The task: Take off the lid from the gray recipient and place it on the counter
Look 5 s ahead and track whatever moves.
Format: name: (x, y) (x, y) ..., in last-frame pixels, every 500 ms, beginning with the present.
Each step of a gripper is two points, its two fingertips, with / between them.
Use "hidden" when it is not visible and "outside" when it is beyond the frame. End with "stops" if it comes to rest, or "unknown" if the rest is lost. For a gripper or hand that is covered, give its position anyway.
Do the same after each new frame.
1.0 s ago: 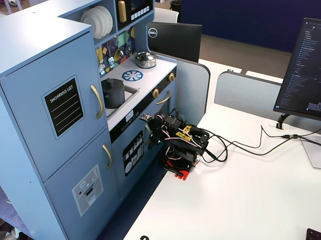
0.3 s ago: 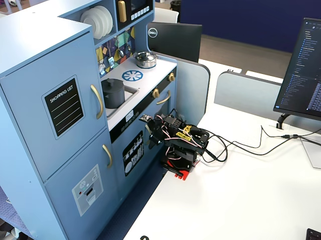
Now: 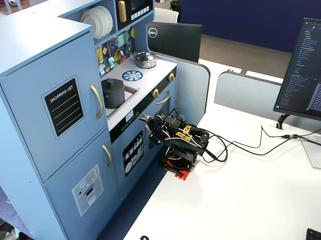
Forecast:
gray pot lid: (112, 85) (112, 85) (112, 85) (113, 85) (113, 85) (114, 86) (113, 86) (110, 81) (121, 71) (132, 72) (141, 76)
black robot gripper: (148, 149)/(150, 148) (136, 111)/(140, 107) (126, 85)/(136, 78) (120, 86)/(129, 80) (114, 88)/(123, 82) (109, 89)/(117, 83) (106, 88)/(111, 84) (104, 79)/(107, 76) (115, 69)/(119, 66) (128, 69)/(131, 67) (136, 73)/(141, 71)

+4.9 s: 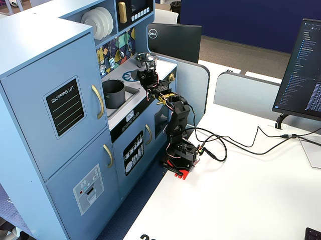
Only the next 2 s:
gray pot lid: (141, 75) (141, 79) stops
black robot gripper: (137, 72)/(141, 71) (135, 76)/(142, 74) (132, 75)/(144, 72) (135, 93)/(142, 90) (145, 135)/(147, 133)

